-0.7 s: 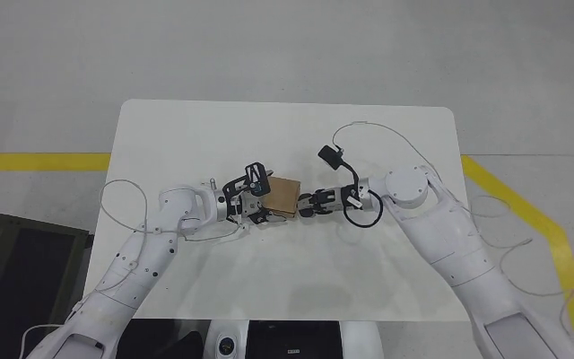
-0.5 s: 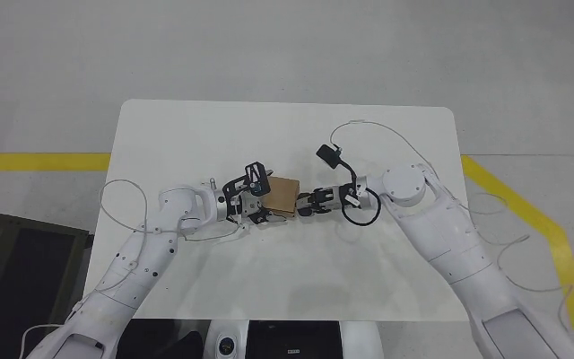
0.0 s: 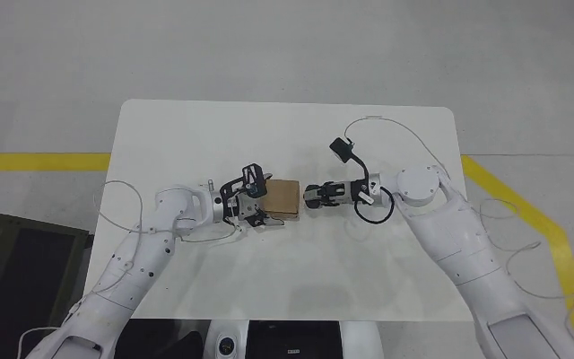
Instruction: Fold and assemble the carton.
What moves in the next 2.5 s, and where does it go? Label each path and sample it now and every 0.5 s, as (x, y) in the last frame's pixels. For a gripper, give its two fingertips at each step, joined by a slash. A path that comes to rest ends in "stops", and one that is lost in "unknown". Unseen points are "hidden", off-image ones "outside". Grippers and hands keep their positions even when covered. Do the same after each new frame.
robot's left gripper: (270, 176)/(282, 226) (250, 167)/(266, 220) (217, 125)/(243, 171) (193, 98)/(222, 143) (186, 82)/(215, 131) (186, 82)/(215, 131)
robot's right gripper: (303, 197)/(303, 197) (315, 179)/(319, 179) (338, 153)/(351, 140) (375, 118)/(402, 102) (391, 103)/(426, 91) (391, 103)/(426, 91)

